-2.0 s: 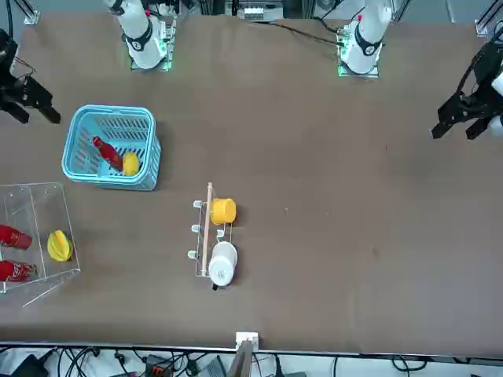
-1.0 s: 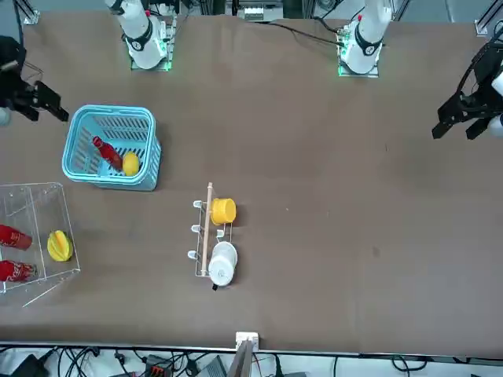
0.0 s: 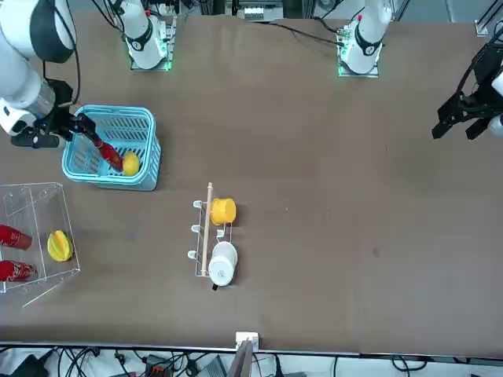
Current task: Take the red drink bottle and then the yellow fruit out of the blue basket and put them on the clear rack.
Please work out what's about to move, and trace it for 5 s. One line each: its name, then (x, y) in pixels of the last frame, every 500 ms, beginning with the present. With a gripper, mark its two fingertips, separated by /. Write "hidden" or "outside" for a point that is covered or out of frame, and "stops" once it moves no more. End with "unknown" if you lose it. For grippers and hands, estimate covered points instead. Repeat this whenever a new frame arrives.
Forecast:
red drink bottle: (109, 155) (109, 155) (109, 155) (109, 155) (109, 155) (109, 155) (108, 155) (99, 153) (67, 148) (37, 148) (17, 165)
left gripper: (97, 140)/(70, 140) (104, 143)/(80, 144) (108, 146)/(87, 146) (109, 146)/(91, 147) (109, 146)/(95, 148) (108, 145)/(96, 148) (106, 144)/(94, 148) (96, 142)/(84, 146) (63, 134)/(49, 138) (32, 132)/(17, 136) (16, 145)/(2, 150)

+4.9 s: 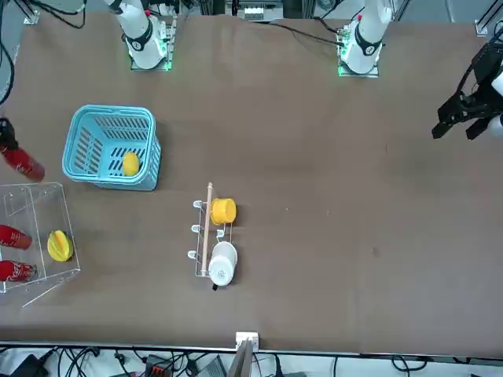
red drink bottle: (20, 160) (7, 177) (2, 192) (2, 197) (4, 197) (6, 198) stops
left gripper: (16, 145)/(2, 150) outside outside outside outside outside outside outside outside (91, 149)/(63, 152) (103, 152)/(78, 155)

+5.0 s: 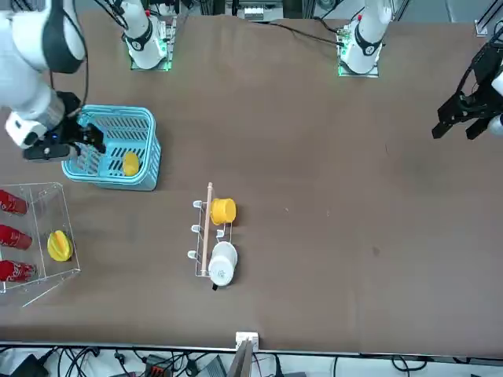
left gripper: (103, 152)/(78, 155) (118, 159)/(95, 161) (127, 162)/(105, 163) (132, 164)/(110, 165) (136, 166)/(114, 167) (139, 167)/(117, 169) (140, 167)/(119, 168) (140, 166)/(120, 168) (141, 166)/(121, 168) (140, 167)/(121, 168) (135, 165)/(116, 167)

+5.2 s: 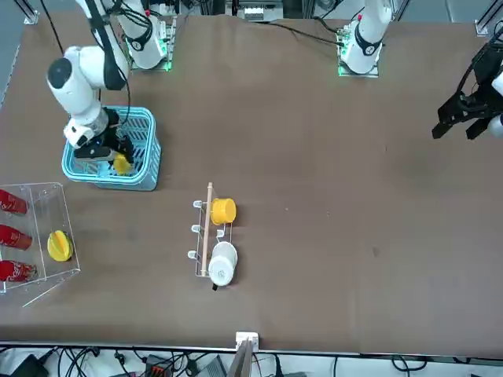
yellow lemon: (121, 163) (108, 147) (81, 142) (61, 157) (53, 182) (51, 197) (49, 200) (49, 203) stops
left gripper: (131, 162)/(112, 164) (119, 145)/(97, 148) (94, 140)/(69, 143) (73, 152)/(49, 160) (65, 175)/(43, 186) (64, 190)/(43, 202) (61, 194)/(40, 205) (61, 197)/(41, 208) stops

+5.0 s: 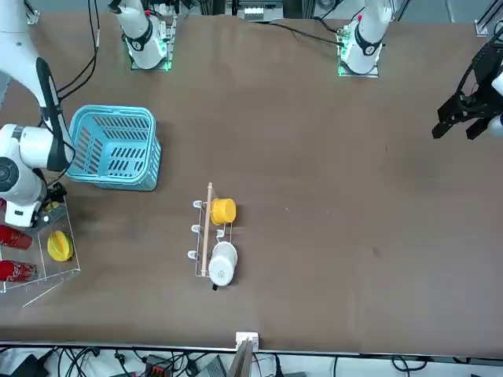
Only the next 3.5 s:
left gripper: (64, 200)/(42, 211) (62, 199)/(39, 211) (52, 203)/(30, 214) (46, 201)/(17, 210) (44, 194)/(13, 201) (38, 177)/(6, 182) (36, 158)/(2, 161) (41, 138)/(5, 139)

